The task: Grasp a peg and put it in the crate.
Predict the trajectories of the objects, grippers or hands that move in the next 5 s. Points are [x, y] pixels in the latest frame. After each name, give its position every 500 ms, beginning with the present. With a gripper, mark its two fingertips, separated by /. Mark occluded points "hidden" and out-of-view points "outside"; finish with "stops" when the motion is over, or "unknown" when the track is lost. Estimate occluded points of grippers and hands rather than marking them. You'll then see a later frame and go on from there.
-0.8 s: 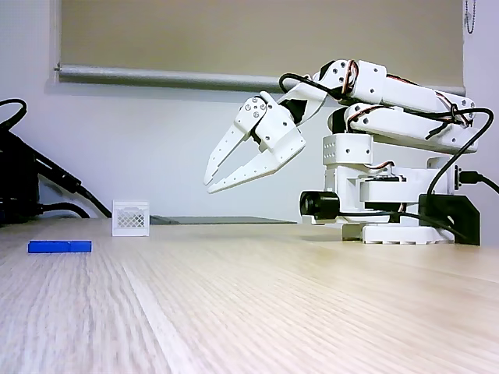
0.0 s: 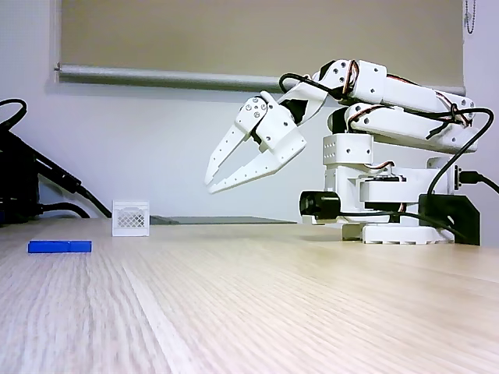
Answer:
blue rectangular peg: [60, 246] [60, 246] [60, 246] [60, 246] [60, 246] [60, 246] [71, 228] [97, 185] [123, 143] [125, 187] [126, 214]
gripper: [207, 189]/[207, 189] [232, 224]/[232, 224] [157, 208]/[157, 208] [67, 212]/[68, 210] [55, 223]/[56, 221] [58, 248]/[57, 247] [66, 244]/[66, 244] [86, 168]/[85, 167] [125, 147]/[122, 146] [130, 180]/[128, 179] [129, 187]/[123, 185]

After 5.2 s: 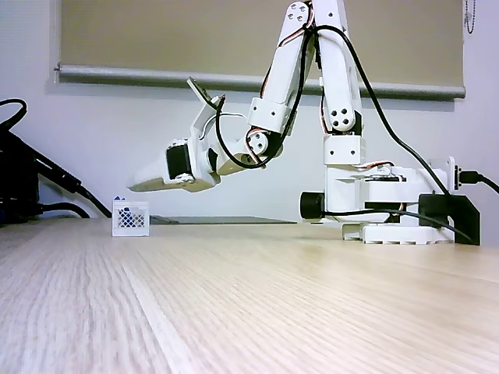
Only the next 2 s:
gripper: [130, 185]/[129, 185] [114, 168]/[114, 168] [154, 120]/[154, 120] [181, 128]/[181, 128] [205, 183]/[205, 182]

